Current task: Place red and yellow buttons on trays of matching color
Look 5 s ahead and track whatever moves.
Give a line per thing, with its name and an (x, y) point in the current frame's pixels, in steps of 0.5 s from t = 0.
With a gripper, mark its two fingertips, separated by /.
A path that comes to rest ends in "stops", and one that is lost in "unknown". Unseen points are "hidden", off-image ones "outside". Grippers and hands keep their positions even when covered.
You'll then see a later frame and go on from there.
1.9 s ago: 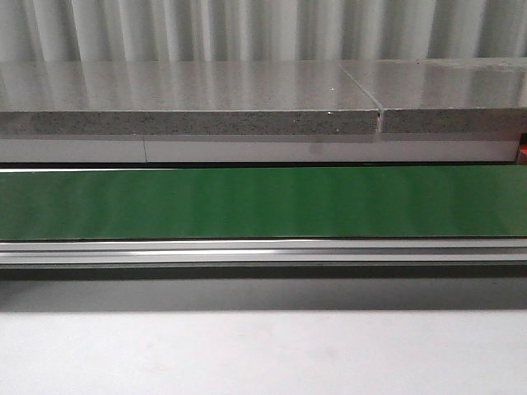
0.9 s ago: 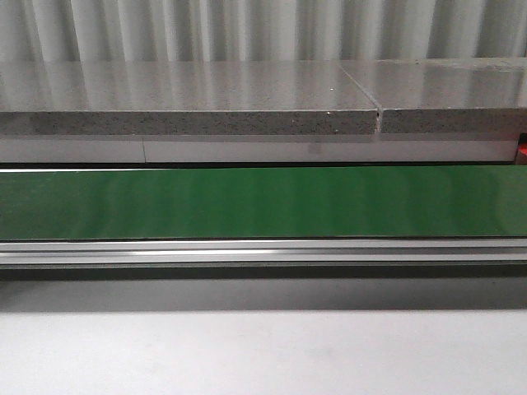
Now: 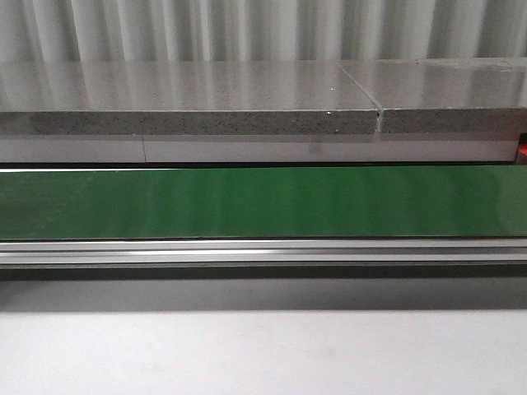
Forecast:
yellow push button: hidden hidden hidden (2, 197) (9, 179) (29, 175) (57, 175) (86, 174) (114, 173) (142, 173) (173, 173)

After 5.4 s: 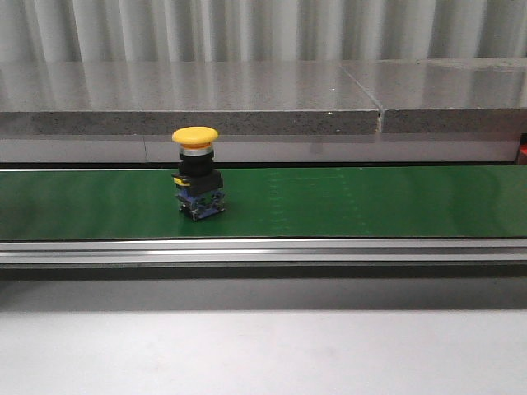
yellow push button: (198, 173) (225, 173) (258, 173) (285, 172) (314, 172) (347, 171) (375, 171) (399, 170) (473, 133) hidden hidden
red push button: hidden hidden (4, 189) (14, 179) (36, 175) (66, 174) (95, 174) (125, 173) (155, 173) (187, 173) (217, 172)
robot's right gripper: outside outside outside outside outside (486, 43)/outside (385, 115)/(442, 116) (377, 152)/(408, 151) (419, 131)/(454, 131) outside outside

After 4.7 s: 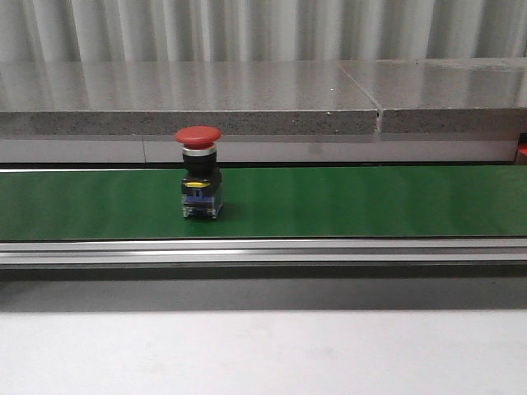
red push button: (200, 173) (229, 172) (260, 172) (289, 172) (318, 171) (348, 171) (381, 171) (415, 171) (440, 170) hidden hidden
robot's right gripper: outside outside outside outside outside outside outside (431, 116)/(493, 127) (417, 155)/(465, 157) (447, 125)/(479, 127) outside

